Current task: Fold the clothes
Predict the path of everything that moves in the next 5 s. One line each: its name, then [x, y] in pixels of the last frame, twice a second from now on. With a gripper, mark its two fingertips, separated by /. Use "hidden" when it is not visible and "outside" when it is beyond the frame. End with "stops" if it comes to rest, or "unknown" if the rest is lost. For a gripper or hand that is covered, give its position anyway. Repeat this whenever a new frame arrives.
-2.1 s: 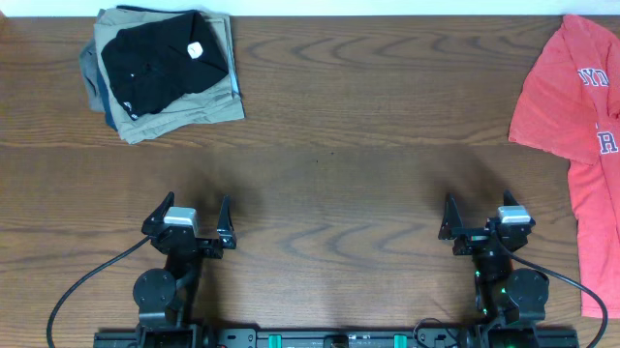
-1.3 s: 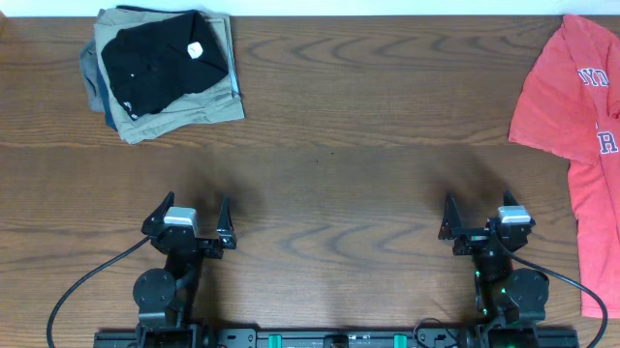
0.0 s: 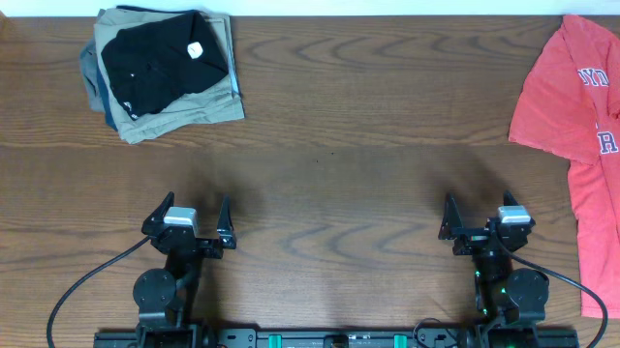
red T-shirt: [589, 145] [589, 145] [589, 145] [589, 145] [589, 145] [589, 145] [589, 145] [589, 145] [583, 146] [558, 151] [489, 167]
robot's right gripper: [449, 194]/[501, 193] [441, 193]/[488, 184] [435, 209]/[460, 185] [448, 156]/[491, 148] [497, 104]/[552, 116] [510, 110]/[559, 118] [509, 133]/[547, 141] [509, 134]/[532, 139] [516, 137]/[516, 137] [428, 120]/[428, 120] [312, 158]/[312, 158]

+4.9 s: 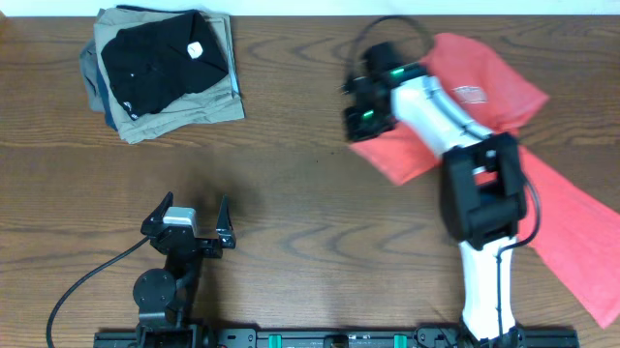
red T-shirt: [506, 162] [442, 180] [411, 182] stops
robot's right gripper: [340, 141]/[340, 141] [271, 200]/[271, 200] [251, 227]/[273, 212] [327, 153]/[369, 148] [399, 149]/[443, 154] [424, 147]/[469, 159] [451, 156]/[493, 172] [562, 171]/[602, 207] [597, 176]/[618, 199] [577, 182]/[603, 204] [563, 193]/[585, 211]

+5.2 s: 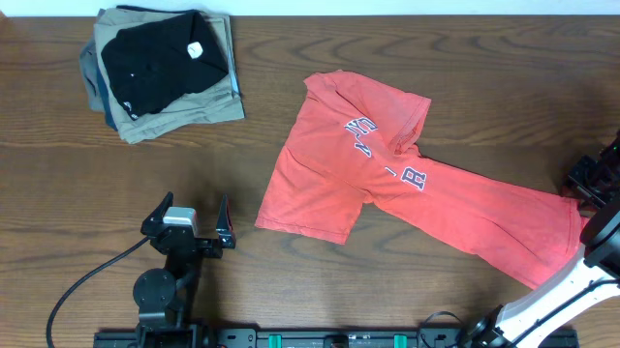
red T-shirt: [411, 182] [411, 182] [423, 180] [438, 178] [443, 179] [437, 182] stops
robot's left gripper: [174, 194]/[225, 197] [174, 194]/[225, 197] [174, 194]/[225, 197] [174, 194]/[225, 197] [174, 194]/[225, 197] [174, 194]/[225, 197] [174, 194]/[225, 197] [185, 194]/[229, 196] [208, 192]/[251, 201] [242, 178]/[288, 189] [260, 191]/[302, 203]
robot's right gripper: [567, 196]/[581, 208] [573, 206]/[573, 206] [587, 178]/[587, 178] outside outside outside [598, 168]/outside [524, 213]/[551, 263] [515, 210]/[542, 256] stops

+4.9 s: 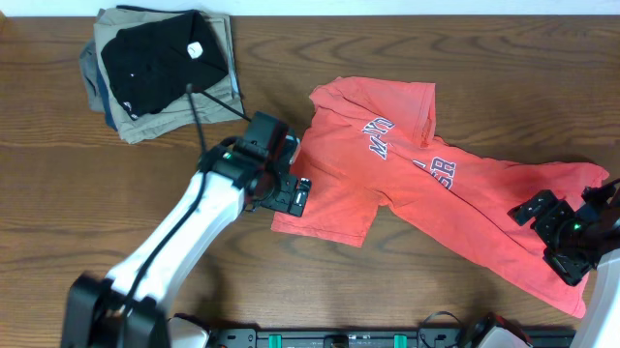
red T-shirt: [436, 184] [436, 184] [433, 185] [425, 187] [424, 188] [424, 188] [424, 188] [424, 188] [424, 188] [424, 188] [412, 190]
robot's left gripper: [260, 186]/[303, 200] [257, 212]/[298, 221] [275, 217]/[279, 217] [245, 205]/[246, 204] [184, 203]/[184, 202] [221, 208]/[255, 198] [238, 209]/[275, 207] [238, 211]/[273, 209] [241, 213]/[273, 210] [243, 214]/[271, 211] [255, 212]/[256, 212]
robot's right gripper: [511, 212]/[545, 255] [511, 212]/[545, 254] [511, 212]/[545, 254] [519, 224]/[554, 270] stops

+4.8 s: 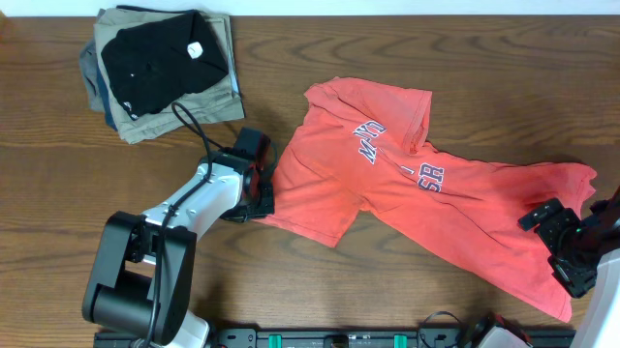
red T-shirt: [424, 188] [397, 192] [347, 199] [347, 199] [347, 199] [347, 199] [356, 184] [347, 159] stops
robot's left gripper: [254, 212]/[259, 212] [224, 210]/[225, 210] [164, 222]/[164, 221] [164, 220]/[164, 219] [163, 218]/[164, 218] [163, 218]/[164, 218] [174, 213]/[175, 212] [183, 206]/[184, 205] stops
robot's right gripper: [521, 224]/[555, 271] [521, 224]/[554, 271] [521, 223]/[554, 270] [494, 203]/[528, 243] [466, 188]/[496, 222] [462, 190]/[467, 196] [491, 130]/[491, 130] [511, 79]/[549, 114] [506, 136]/[542, 164] [486, 179]/[511, 199] [487, 192]/[512, 213]

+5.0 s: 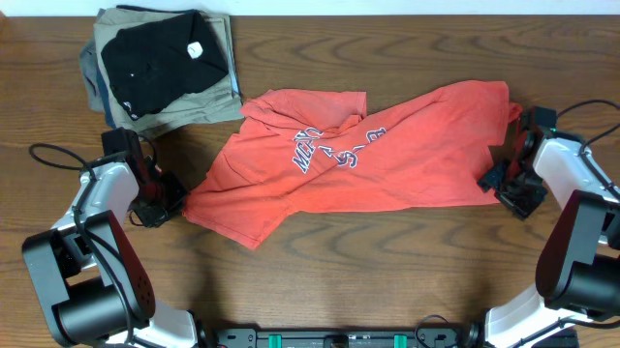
red T-shirt: [347, 159] [347, 159] [347, 160] [347, 160] [349, 161] [356, 165] [356, 190] [356, 206] [379, 171] stops
robot's left gripper: [183, 207]/[184, 206] [183, 207]/[184, 207] [182, 209]/[185, 206] [183, 208]/[184, 208] [188, 204]/[188, 203] [182, 195]/[183, 195] [109, 188]/[111, 188] [54, 201]/[56, 200] [131, 0]/outside [202, 44]/[223, 34] [181, 76]/[206, 64]
robot's right gripper: [487, 192]/[512, 213] [487, 191]/[506, 207] [493, 194]/[504, 204] [500, 200]/[500, 200] [503, 208]/[503, 208] [528, 203]/[528, 203] [597, 176]/[597, 176] outside [617, 62]/[617, 62] [541, 72]/[580, 103] [539, 89]/[582, 123]

